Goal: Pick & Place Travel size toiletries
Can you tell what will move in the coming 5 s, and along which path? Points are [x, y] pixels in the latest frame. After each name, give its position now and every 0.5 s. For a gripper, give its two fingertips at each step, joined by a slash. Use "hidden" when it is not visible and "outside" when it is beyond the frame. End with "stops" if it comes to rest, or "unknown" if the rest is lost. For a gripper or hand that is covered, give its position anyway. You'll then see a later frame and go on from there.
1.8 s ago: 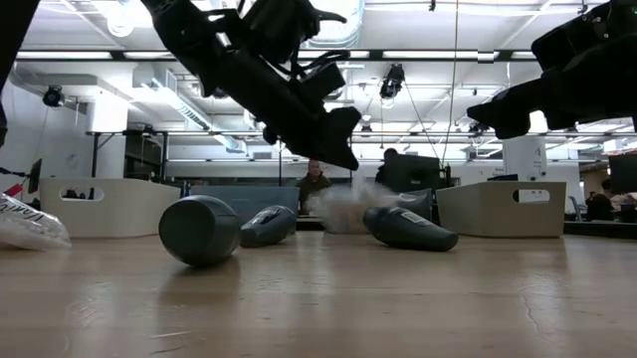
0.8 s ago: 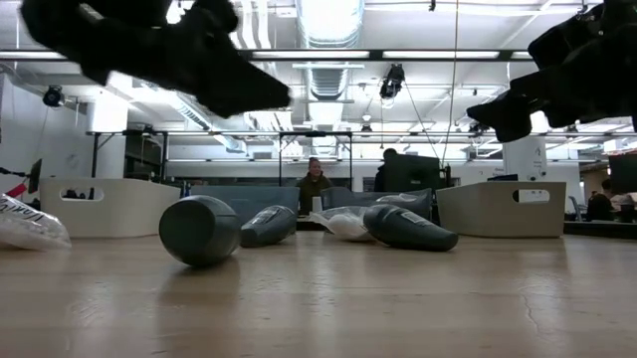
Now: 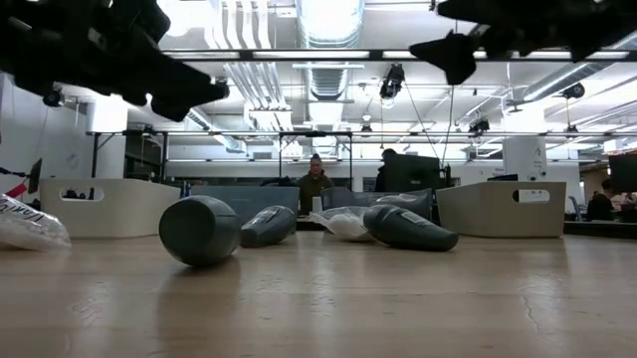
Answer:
small clear plastic bag of toiletries: [349, 223] [349, 223] [349, 223] [349, 223] [354, 223] [356, 220] [362, 169] [366, 115] [366, 121] [361, 152] [356, 183]
robot's right gripper: [438, 13]/[411, 51] [354, 80]/[341, 107] [323, 178]/[328, 175] [344, 210]/[347, 201] [350, 214]/[351, 209] [354, 214]/[354, 214] [349, 153]/[349, 153] [358, 100]/[358, 100] [360, 110]/[360, 110] [363, 136]/[363, 136] [349, 169]/[349, 169]

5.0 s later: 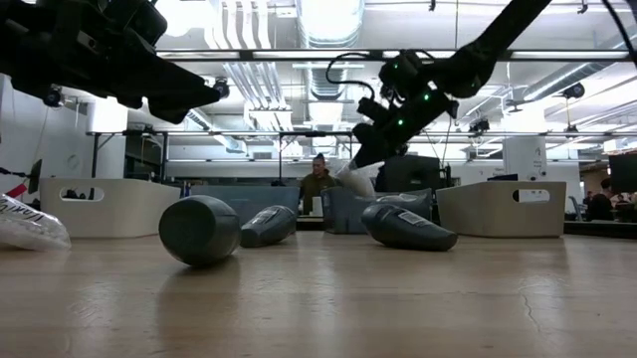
robot's left gripper: [219, 97]/[205, 85] [219, 97]/[205, 85] [219, 97]/[205, 85] [219, 97]/[205, 85] [219, 98]/[205, 86] [220, 95]/[206, 81] [220, 92]/[208, 72] [156, 146]/[139, 132] [87, 198]/[66, 195] [61, 221]/[36, 223] [43, 234]/[32, 235]
robot's right gripper: [350, 168]/[350, 168] [350, 180]/[350, 180] [355, 174]/[360, 174] [374, 148]/[381, 151] [399, 142]/[399, 147] [418, 144]/[415, 149] [421, 140]/[419, 142] stops

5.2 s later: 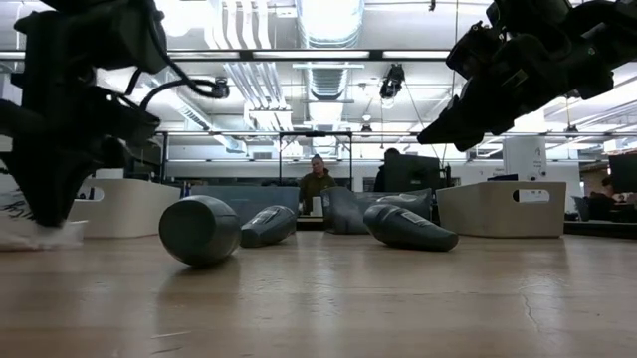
clear plastic bag with black handwriting: [29, 224] [117, 183] [226, 104] [294, 50] [333, 31] [351, 32] [370, 33] [384, 36] [384, 50] [382, 81] [376, 106]
robot's left gripper: [51, 230]/[50, 230] [125, 194]/[124, 194] [259, 92]/[259, 92] [311, 7]/[311, 7] [346, 2]/[346, 1] [364, 0]/outside outside [393, 4]/[393, 3] [391, 24]/[391, 23] [375, 63]/[377, 60] [333, 63]/[330, 53]
robot's right gripper: [420, 139]/[419, 141] [420, 138]/[418, 141] [409, 107]/[403, 115] [399, 60]/[390, 76] [405, 33]/[390, 57] [410, 17]/[390, 44] [406, 19]/[389, 40] [412, 20]/[399, 31] [410, 39]/[408, 39] [402, 65]/[401, 66] [388, 82]/[388, 83]

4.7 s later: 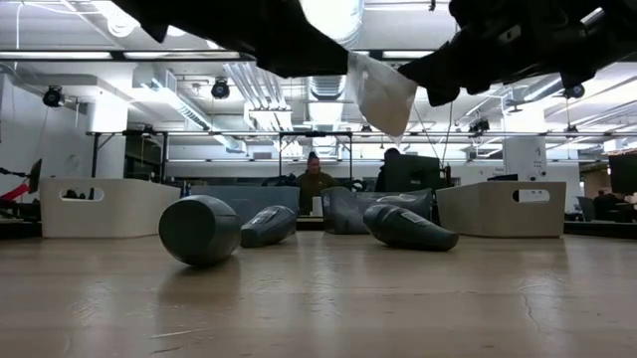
clear plastic bag with black handwriting: [381, 93] [372, 114] [369, 126] [370, 124] [369, 125] [354, 173] [359, 185] [367, 196] [375, 201] stops
robot's left gripper: [357, 67]/[357, 61] [328, 63]/[324, 54] [321, 77]/[315, 69] [320, 78]/[315, 69] [320, 79]/[315, 70] [319, 82]/[313, 73] [311, 98]/[305, 90] [312, 97]/[306, 89] [311, 97]/[306, 89] [309, 100]/[305, 90] [302, 91]/[295, 73]
robot's right gripper: [397, 77]/[396, 77] [386, 86]/[385, 87] [382, 102]/[382, 102] [380, 100]/[380, 101] [379, 101]/[379, 101] [359, 153]/[359, 153] [357, 178]/[358, 178] [365, 186]/[367, 186] [360, 179]/[365, 183] [383, 122]/[385, 132] [419, 122]/[416, 131]

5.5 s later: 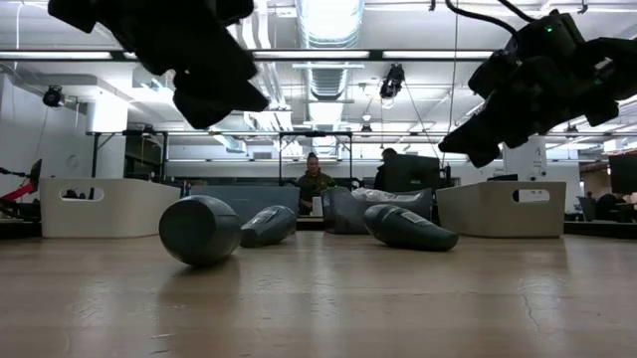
robot's left gripper: [266, 105]/[258, 75] [214, 158]/[184, 149] [215, 157]/[182, 151] [223, 156]/[190, 155] [251, 137]/[228, 138] [269, 120]/[243, 125] [240, 143]/[193, 167] [261, 152]/[222, 172] [245, 175]/[202, 193] [251, 165]/[188, 186] [248, 193]/[183, 213]
robot's right gripper: [444, 143]/[439, 149] [448, 133]/[444, 136] [464, 117]/[462, 119] [478, 128]/[478, 129] [481, 129]/[477, 132] stops

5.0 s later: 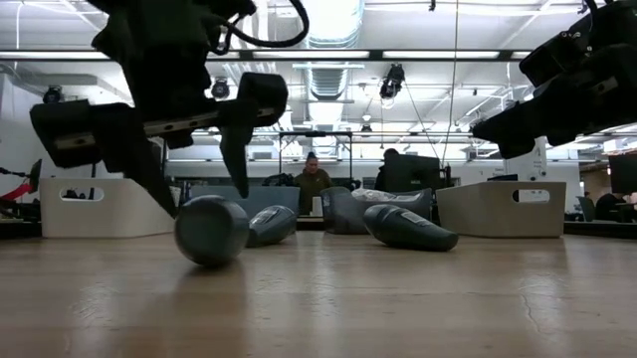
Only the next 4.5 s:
dark gray travel bottle: [212, 231] [214, 231] [216, 231] [223, 231] [237, 231] [241, 231] [249, 215] [259, 196] [269, 177] [282, 81]
robot's left gripper: [248, 193]/[183, 213] [248, 217]/[178, 231] [252, 244]/[182, 258] [254, 247]/[189, 261] [259, 246]/[195, 260] [265, 244]/[201, 258] [270, 242]/[215, 253] [272, 240]/[232, 246] [283, 213]/[252, 211] [300, 94]/[276, 73]

